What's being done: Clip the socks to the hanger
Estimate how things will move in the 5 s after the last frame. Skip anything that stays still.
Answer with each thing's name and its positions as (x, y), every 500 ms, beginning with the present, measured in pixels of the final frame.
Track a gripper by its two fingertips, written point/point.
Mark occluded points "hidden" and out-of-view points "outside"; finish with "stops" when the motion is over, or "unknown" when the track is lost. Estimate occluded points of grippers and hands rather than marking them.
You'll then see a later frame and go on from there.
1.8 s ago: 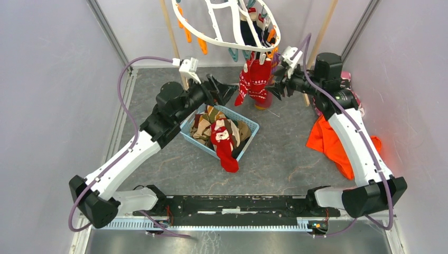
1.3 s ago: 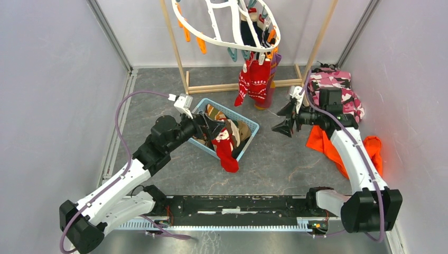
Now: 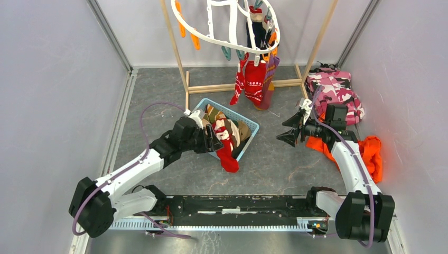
red Santa sock: (225, 145) (225, 145) (230, 138) (235, 131) (240, 125) (245, 124) (250, 122) (254, 123) (259, 120) (268, 128) (266, 138)
robot's left gripper: (213, 147)/(223, 145) (214, 145)/(224, 144) (220, 146)/(220, 146) (227, 127)/(227, 127) (240, 113)/(240, 113) (245, 113)/(245, 113) (252, 117)/(252, 117) (253, 124)/(253, 124) (249, 126)/(252, 129) (229, 127)/(235, 143) (237, 126)/(243, 144)
robot's right gripper: (277, 136)/(282, 124) (277, 136)/(283, 124) (278, 136)/(283, 123) (277, 136)/(283, 124) (264, 135)/(267, 122) (255, 122)/(257, 120) (257, 112)/(255, 113) (256, 111)/(255, 111) (256, 113)/(256, 113) (264, 129)/(264, 129) (261, 136)/(261, 136)

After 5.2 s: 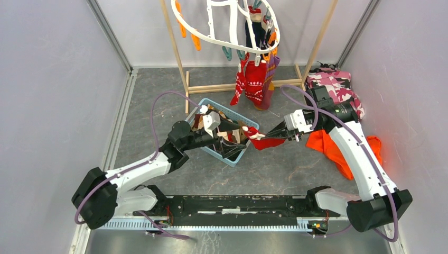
red Santa sock: (263, 140) (262, 141) (247, 141) (247, 139) (251, 138) (250, 136) (249, 133) (250, 130) stops
robot's left gripper: (241, 127)/(246, 144) (250, 131)/(250, 138) (247, 127)/(247, 127) (246, 125)/(246, 125) (248, 125)/(248, 125) (248, 124)/(248, 124) (225, 116)/(238, 131) (210, 99)/(222, 106) (215, 68)/(224, 68) (216, 64)/(227, 62) (221, 60)/(232, 57)
robot's right gripper: (261, 136)/(261, 136) (261, 138)/(261, 138) (265, 145)/(261, 129) (258, 133)/(256, 116) (253, 124)/(253, 120) (251, 126)/(251, 125) (251, 122)/(251, 122) (254, 120)/(254, 120) stops

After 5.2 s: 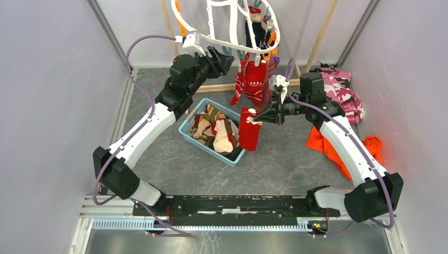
red Santa sock: (250, 128) (250, 128) (250, 128) (250, 127) (251, 124) (250, 116) (245, 104) (239, 92) (239, 86) stops
robot's left gripper: (220, 59)/(232, 57) (221, 54)/(232, 53) (224, 52)/(233, 52) (224, 48)/(233, 48) (227, 47)/(232, 47) (230, 46)/(235, 46) (230, 51)/(235, 50) stops
robot's right gripper: (254, 118)/(254, 118) (254, 118)/(254, 118) (254, 117)/(254, 117) (254, 117)/(254, 117) (254, 117)/(254, 117) (254, 101)/(254, 101) (243, 85)/(243, 85) (241, 75)/(241, 75) (239, 72)/(239, 72) (239, 68)/(239, 68) (234, 72)/(234, 72)

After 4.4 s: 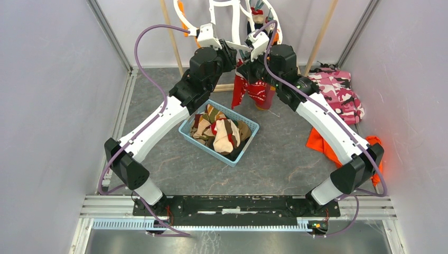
robot's left gripper: (229, 52)/(235, 51) (230, 53)/(235, 51) (230, 53)/(235, 52) (231, 53)/(236, 52) (230, 53)/(235, 51) (230, 53)/(235, 51) (224, 56)/(236, 51) (217, 59)/(232, 52) (216, 61)/(232, 56) (213, 65)/(228, 60) (208, 75)/(225, 74)
robot's right gripper: (239, 68)/(239, 68) (234, 72)/(234, 72) (238, 70)/(238, 70) (236, 69)/(236, 69) (238, 63)/(238, 63) (237, 64)/(237, 64) (238, 64)/(238, 64) (244, 65)/(244, 65) (248, 67)/(248, 67) (257, 63)/(258, 62) (259, 70)/(262, 66)

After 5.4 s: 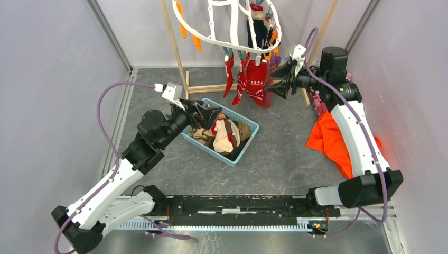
red Santa sock: (229, 75) (224, 74) (220, 72) (219, 72) (220, 72) stops
red and beige Santa sock: (223, 135) (223, 135) (223, 135) (223, 135) (223, 135) (223, 135) (223, 135) (221, 131) (217, 123) (213, 114) (234, 122)
teal clip: (228, 53) (222, 51) (219, 49) (218, 48) (219, 49) stops
robot's left gripper: (204, 101)/(220, 107) (198, 124)/(214, 127) (200, 128)/(214, 130) (208, 128)/(215, 128) (209, 138)/(219, 139) (207, 126)/(210, 126) (211, 131)/(215, 130) (214, 127)/(214, 127) (208, 110)/(208, 110) (211, 105)/(211, 105) (226, 117)/(226, 117)
robot's right gripper: (266, 88)/(270, 75) (281, 130)/(287, 117) (283, 135)/(290, 123) (282, 134)/(289, 122) (282, 134)/(288, 122) (282, 134)/(289, 122) (283, 134)/(289, 121) (283, 134)/(289, 121) (282, 134)/(289, 122) (282, 135)/(287, 122) (276, 139)/(279, 125)

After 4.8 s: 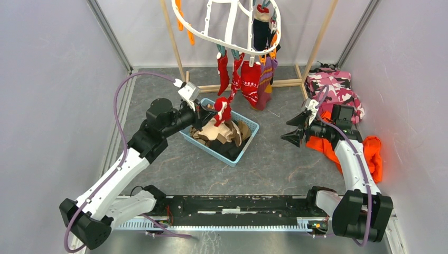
red and beige Santa sock: (221, 116) (249, 129) (251, 129) (253, 130) (252, 131) (251, 132) (250, 132) (250, 132) (249, 133) (251, 135) (254, 140)
robot's left gripper: (217, 112)/(217, 112) (238, 124)/(238, 124) (242, 126)/(242, 126) (244, 125)/(244, 125) (244, 127)/(244, 127) (243, 129)/(243, 129) (243, 126)/(243, 126) (241, 126)/(241, 126) (236, 125)/(236, 126) (231, 124)/(235, 127) (221, 119)/(229, 121)
robot's right gripper: (281, 136)/(286, 123) (267, 135)/(266, 118) (259, 136)/(255, 119) (257, 139)/(255, 125) (257, 139)/(255, 126) (257, 141)/(255, 128) (256, 139)/(255, 131) (255, 134)/(255, 134) stops

